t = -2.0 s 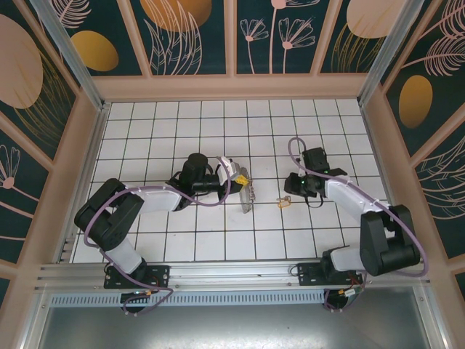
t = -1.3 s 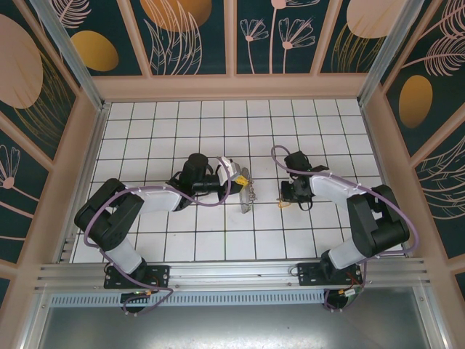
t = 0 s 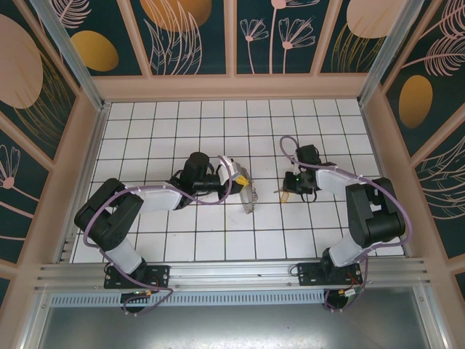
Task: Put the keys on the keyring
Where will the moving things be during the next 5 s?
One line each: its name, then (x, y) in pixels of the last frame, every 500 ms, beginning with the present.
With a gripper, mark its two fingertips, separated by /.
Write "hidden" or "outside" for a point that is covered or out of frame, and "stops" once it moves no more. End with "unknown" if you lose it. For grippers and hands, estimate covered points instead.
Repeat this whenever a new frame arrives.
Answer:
key with yellow tag: (283, 195) (283, 194) (283, 194) (283, 194) (283, 194) (283, 194) (283, 194) (283, 194) (283, 194) (279, 188) (275, 182)
robot's right gripper: (286, 187)/(289, 187) (287, 188)/(290, 189) (288, 189)/(290, 190) (288, 188)/(290, 188) (287, 188)/(289, 189) (287, 189)/(289, 190) (287, 189)/(289, 190) (287, 189)/(289, 190) (288, 189)/(288, 189) (282, 174)/(282, 174) (273, 172)/(273, 171)

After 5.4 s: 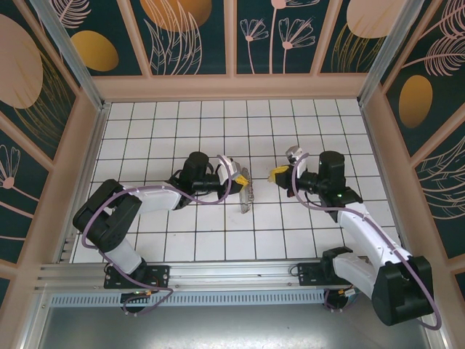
key with yellow tag: (271, 177) (265, 183) (266, 182) (265, 182) (265, 182) (265, 184) (264, 184) (260, 186) (256, 186) (253, 185) (251, 185)
robot's right gripper: (271, 172)/(271, 172) (266, 176)/(266, 176) (266, 177)/(267, 177) (266, 178)/(266, 178) (266, 177)/(266, 176) (265, 178)/(265, 178) (265, 179)/(265, 179) (260, 181)/(260, 181) (256, 181)/(256, 181) (252, 180)/(253, 180) (249, 179)/(249, 179)

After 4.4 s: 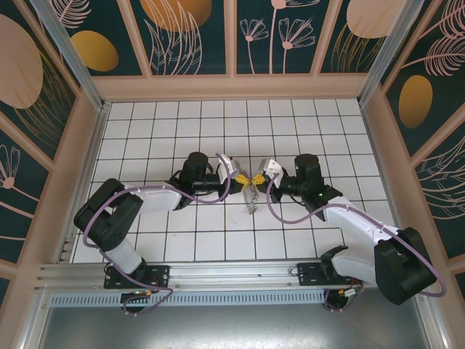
robot's right gripper: (253, 181)/(253, 181) (250, 179)/(250, 179) (250, 179)/(250, 179) (249, 178)/(249, 178) (252, 176)/(252, 176) (254, 176)/(254, 176) (258, 172)/(261, 168) (257, 185)/(259, 179) (256, 188)/(257, 183) (254, 186)/(254, 182) (252, 187)/(253, 183)

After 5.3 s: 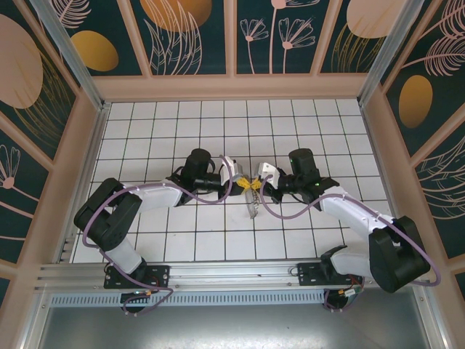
robot's left gripper: (249, 186)/(249, 186) (237, 170)/(243, 184) (206, 149)/(227, 163) (236, 162)/(242, 170) (243, 172)/(246, 179) (247, 177)/(248, 183) (249, 179)/(250, 183) (250, 182)/(250, 183) (251, 182)/(251, 182) (250, 179)/(251, 182) (249, 174)/(250, 180)

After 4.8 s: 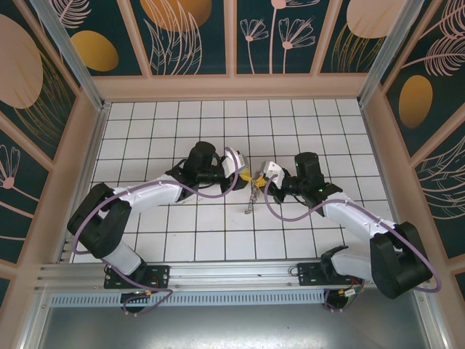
robot's left gripper: (249, 173)/(251, 179) (249, 175)/(251, 182) (250, 176)/(251, 184) (252, 181)/(252, 182) (252, 184)/(252, 184) (253, 182)/(253, 182) (252, 180)/(252, 183) (252, 176)/(252, 182) (253, 176)/(253, 181) (252, 181)/(252, 181) (253, 183)/(253, 183)

